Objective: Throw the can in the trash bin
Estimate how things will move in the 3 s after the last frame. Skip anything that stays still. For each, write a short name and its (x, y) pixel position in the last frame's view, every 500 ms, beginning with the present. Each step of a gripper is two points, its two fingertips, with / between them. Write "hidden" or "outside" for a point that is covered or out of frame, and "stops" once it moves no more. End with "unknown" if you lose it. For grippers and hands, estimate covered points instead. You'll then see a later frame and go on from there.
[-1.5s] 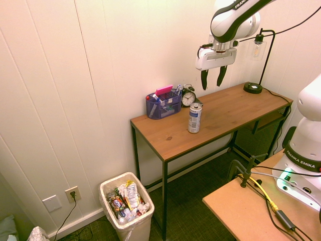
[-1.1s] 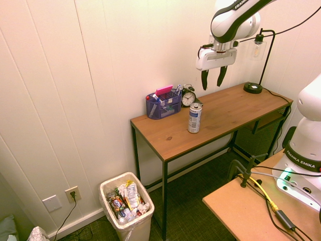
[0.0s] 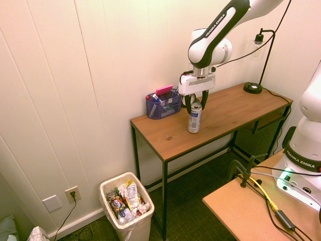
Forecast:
white and blue drink can: (195, 118) (195, 118) (184, 117) (161, 117) (136, 117) (129, 131) (133, 170)
robot gripper: (190, 114)/(203, 109) (191, 111)/(202, 108) (179, 110)/(188, 106) (156, 110)/(165, 105) (129, 112)/(137, 105) (120, 116)/(129, 109) (118, 116)/(129, 108)

